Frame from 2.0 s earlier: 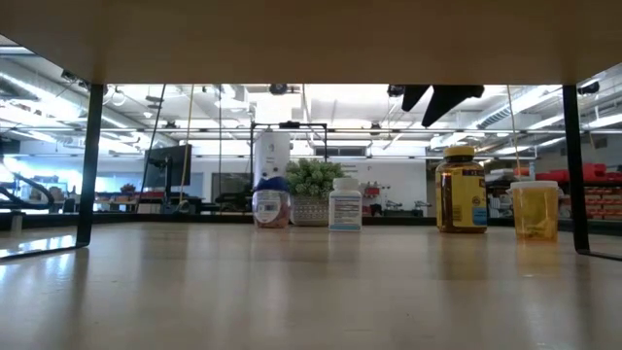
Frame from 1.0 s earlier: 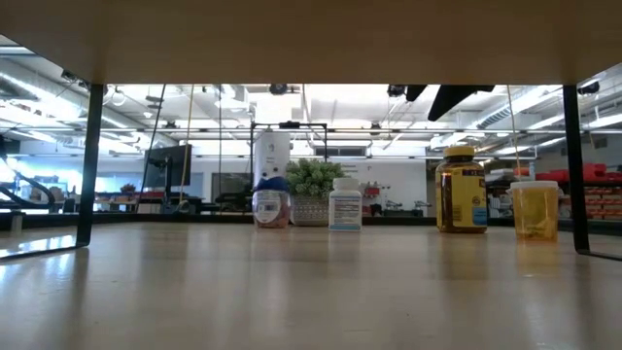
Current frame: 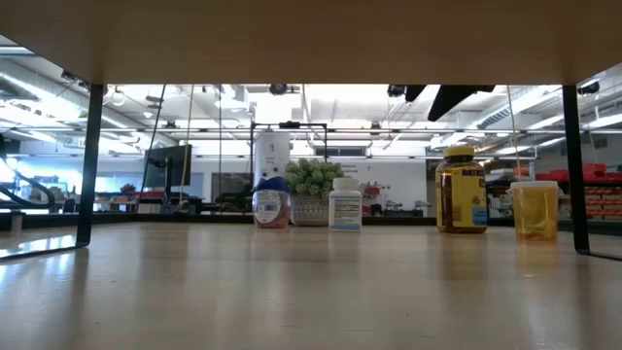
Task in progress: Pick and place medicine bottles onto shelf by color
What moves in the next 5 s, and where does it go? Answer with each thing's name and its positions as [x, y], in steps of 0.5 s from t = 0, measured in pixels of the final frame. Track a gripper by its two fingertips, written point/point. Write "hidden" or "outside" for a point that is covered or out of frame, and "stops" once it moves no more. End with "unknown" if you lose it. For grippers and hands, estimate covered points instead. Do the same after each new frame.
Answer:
black robot gripper: [408, 102]/[431, 121] [411, 99]/[432, 119] [416, 92]/[436, 115] outside outside outside outside outside outside outside outside

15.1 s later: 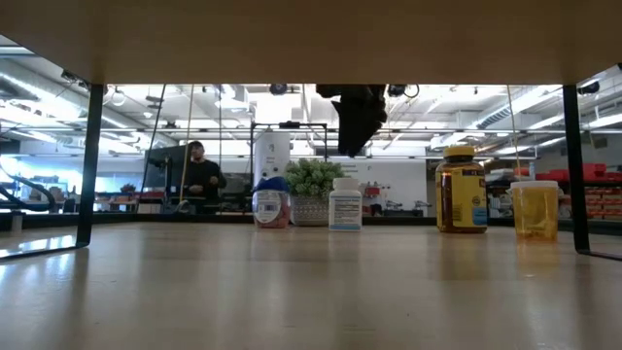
white pill bottle: [345, 205] [345, 205] [343, 204] [340, 205] [339, 202] [331, 185] [304, 119] hidden hidden hidden hidden
black robot gripper: [342, 155]/[352, 157] [340, 165]/[352, 167] [343, 185]/[356, 185] [340, 190]/[353, 191] [332, 186]/[350, 187] [327, 167]/[343, 169] [304, 95]/[320, 103] outside outside outside outside

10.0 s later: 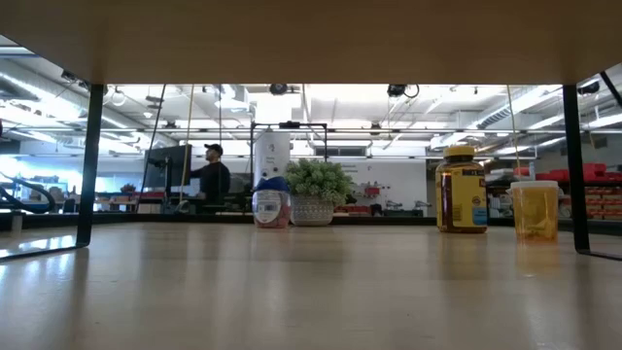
yellow-labelled vitamin bottle: [461, 191] [461, 191] [461, 191] [461, 191] [461, 191] [461, 191] [460, 191] [460, 191] [456, 178] [450, 155] [445, 137]
black robot gripper: outside [349, 102]/[370, 105] [367, 122]/[377, 122] [396, 138]/[399, 135] [425, 140]/[428, 136] [449, 144]/[454, 140] [457, 161]/[461, 157] [454, 161]/[457, 157] [451, 147]/[454, 142] [447, 124]/[449, 119] [443, 106]/[445, 100]

